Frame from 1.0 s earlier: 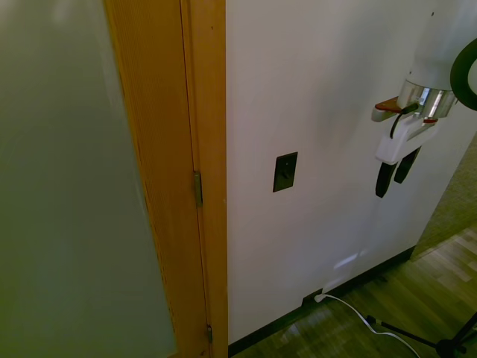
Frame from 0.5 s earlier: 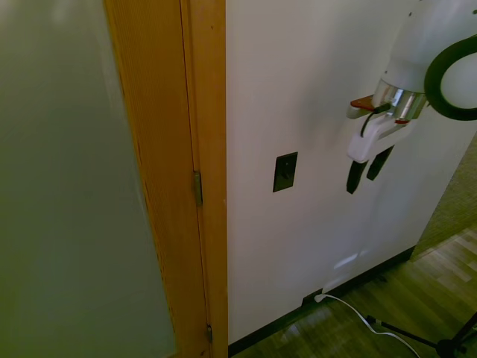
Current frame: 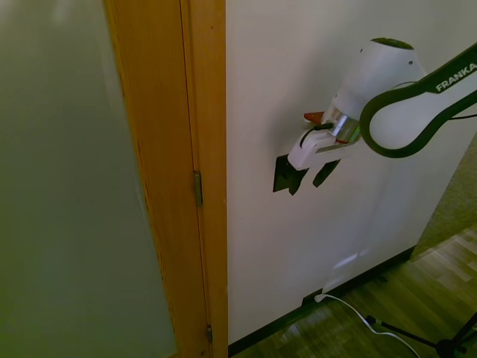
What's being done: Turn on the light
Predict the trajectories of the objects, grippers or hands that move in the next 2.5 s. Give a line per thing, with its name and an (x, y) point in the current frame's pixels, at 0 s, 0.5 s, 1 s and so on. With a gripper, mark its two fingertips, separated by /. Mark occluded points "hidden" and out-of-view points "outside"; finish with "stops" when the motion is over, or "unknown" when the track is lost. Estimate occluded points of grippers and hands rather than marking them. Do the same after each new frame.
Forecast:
robot gripper: (291, 194)/(315, 186) (281, 186)/(307, 178) (282, 178)/(300, 176) (283, 178)/(292, 177) (284, 177)/(289, 176) (287, 172)/(292, 171)

